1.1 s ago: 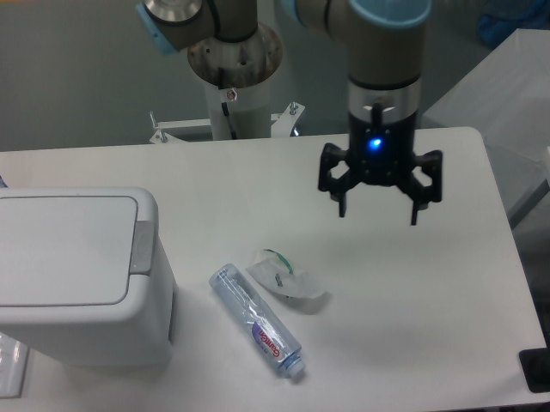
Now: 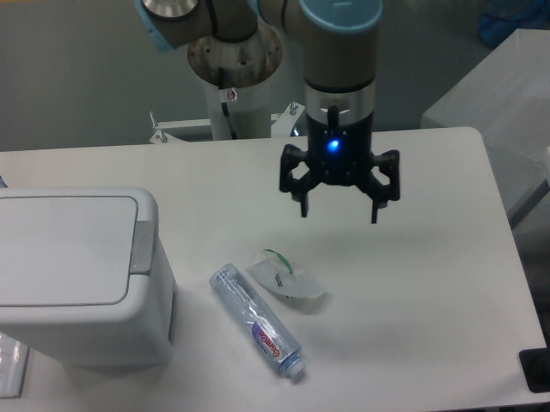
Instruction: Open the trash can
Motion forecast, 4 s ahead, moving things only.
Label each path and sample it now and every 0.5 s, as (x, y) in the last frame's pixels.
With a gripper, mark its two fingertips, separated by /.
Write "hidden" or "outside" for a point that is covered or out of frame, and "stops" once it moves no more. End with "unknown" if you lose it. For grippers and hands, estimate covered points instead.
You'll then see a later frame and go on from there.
gripper: (376, 216)/(312, 211) (313, 232)/(247, 232) (257, 240)/(189, 241) (223, 253)/(155, 251) (217, 257)/(150, 255) (217, 256)/(150, 255) (216, 257)/(151, 255) (215, 257)/(148, 255) (337, 236)/(269, 244)

